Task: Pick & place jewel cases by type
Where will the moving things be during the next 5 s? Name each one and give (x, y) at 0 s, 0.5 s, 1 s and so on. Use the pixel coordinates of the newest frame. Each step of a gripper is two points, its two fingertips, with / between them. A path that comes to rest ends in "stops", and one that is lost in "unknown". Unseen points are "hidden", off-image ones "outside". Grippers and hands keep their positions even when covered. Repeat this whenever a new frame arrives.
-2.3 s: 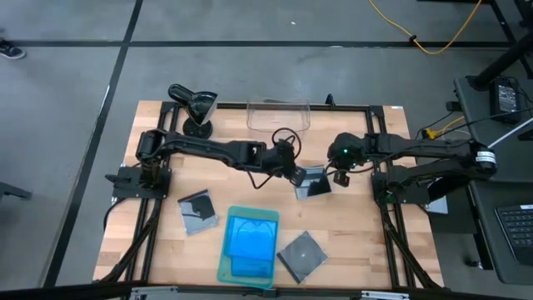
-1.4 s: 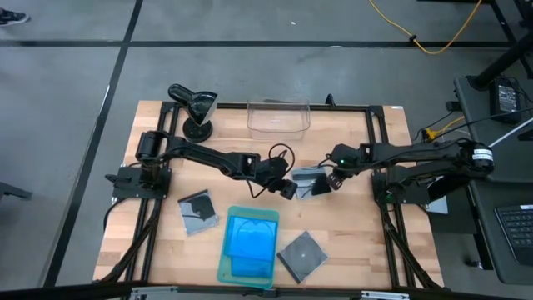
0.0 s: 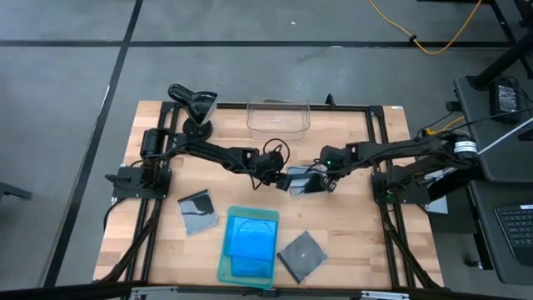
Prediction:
black jewel case: (306, 181) (305, 182) (294, 184) stops
robot's left gripper: (280, 181)/(288, 184) (281, 181)/(289, 184) (279, 179)/(287, 181) (276, 181)/(284, 184) (268, 180)/(276, 183) (269, 178)/(277, 181) (275, 181)/(284, 183) (278, 183)/(286, 185) stops
robot's right gripper: (328, 174)/(328, 174) (326, 178)/(326, 178) (316, 181)/(316, 181) (316, 183)/(316, 183) (313, 184)/(313, 184) (313, 184)/(313, 184) (311, 183)/(311, 183) (310, 182)/(310, 182) (319, 181)/(319, 181) (314, 184)/(314, 184) (314, 184)/(314, 184)

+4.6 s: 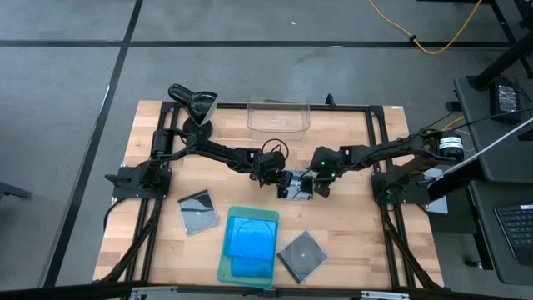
black jewel case: (295, 184) (295, 184) (295, 182) (299, 178) (291, 180) (289, 181) (289, 181) (292, 181) (293, 179) (294, 176) (296, 172)
robot's left gripper: (279, 183)/(287, 184) (280, 181)/(288, 183) (280, 178)/(288, 180) (293, 163)/(300, 166) (295, 165)/(301, 169) (267, 173)/(275, 177) (266, 184)/(274, 187) (273, 188)/(281, 190) (276, 186)/(283, 187) (277, 182)/(284, 183) (284, 170)/(291, 172)

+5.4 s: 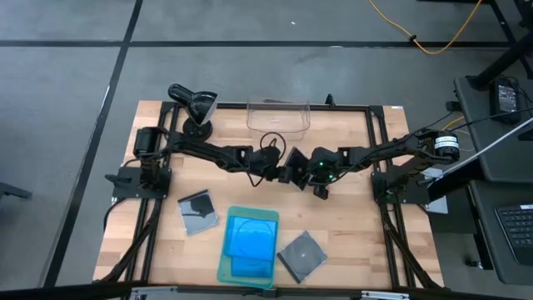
black jewel case: (297, 169) (298, 167) (298, 166) (298, 166) (299, 157) (301, 143) (306, 135) (308, 150) (306, 148) (297, 143) (290, 143)
robot's left gripper: (285, 175)/(292, 177) (290, 174)/(293, 174) (290, 172)/(291, 172) (286, 174)/(287, 174) (286, 167)/(287, 167) (287, 150)/(288, 150) (290, 149)/(290, 149) (289, 163)/(290, 164) (283, 159)/(284, 161) (271, 154)/(272, 155) (262, 151)/(262, 153)
robot's right gripper: (309, 185)/(309, 185) (309, 185)/(309, 185) (310, 186)/(310, 186) (316, 179)/(316, 179) (321, 165)/(321, 165) (326, 164)/(326, 164) (323, 159)/(323, 158) (321, 164)/(321, 164) stops

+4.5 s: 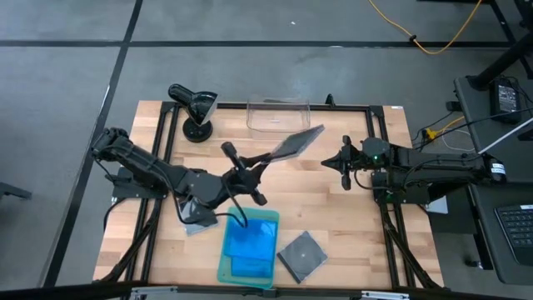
black jewel case: (297, 143) (290, 143) (286, 138) (283, 137) (284, 137) (286, 135) (286, 127) (283, 116) (280, 104) (286, 113) (287, 121)
robot's left gripper: (271, 154)/(272, 155) (262, 151)/(262, 153) (264, 151)/(265, 152) (267, 155)/(268, 157) (274, 160)/(274, 161) (278, 160)/(279, 160) (284, 138)/(285, 138) (278, 113)/(279, 113) (271, 117)/(272, 117) (278, 122)/(279, 122) (283, 135)/(284, 135)

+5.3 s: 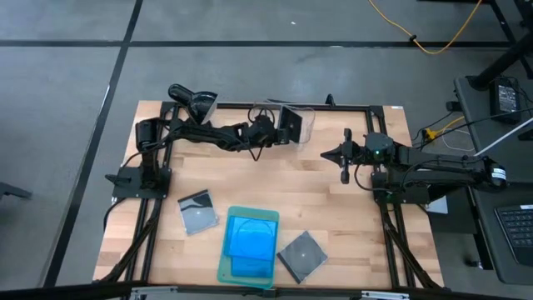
black jewel case: (302, 257) (302, 257) (302, 257) (302, 257) (302, 257) (302, 257) (302, 257) (302, 257) (297, 245) (294, 232) (299, 211)
robot's left gripper: (283, 136)/(284, 136) (282, 136)/(285, 136) (279, 136)/(287, 136) (288, 142)/(295, 142) (288, 159)/(291, 162) (271, 196)/(271, 196) (268, 198)/(268, 198) (268, 194)/(269, 194) (268, 194)/(269, 194) (268, 193)/(268, 193) (270, 190)/(270, 190)
robot's right gripper: (321, 156)/(321, 155) (321, 157)/(321, 156) (322, 160)/(322, 159) (321, 162)/(321, 161) (325, 181)/(325, 180) (328, 209)/(327, 209) (317, 242)/(317, 242) (309, 258)/(308, 258) (305, 243)/(304, 242) (303, 225)/(303, 225) (308, 213)/(308, 212)

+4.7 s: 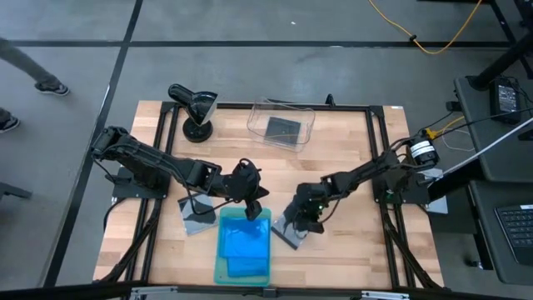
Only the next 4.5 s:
black jewel case: (293, 227) (303, 201) (301, 191) (300, 189) (300, 189) (297, 188) (292, 184) (289, 179) (288, 176) (288, 174)
robot's left gripper: (268, 192)/(268, 192) (270, 188)/(270, 188) (270, 186)/(270, 186) (268, 178)/(268, 178) (268, 164)/(268, 164) (268, 169)/(268, 169) (268, 170)/(268, 170) (269, 171)/(269, 171) (268, 171)/(269, 171) (264, 165)/(264, 166)
robot's right gripper: (302, 221)/(302, 221) (311, 199)/(311, 198) (294, 177)/(294, 177) (319, 177)/(319, 177) (321, 207)/(321, 206) (312, 209)/(312, 209) (293, 206)/(293, 206) (281, 196)/(281, 196) (276, 193)/(276, 192) (301, 163)/(301, 163)

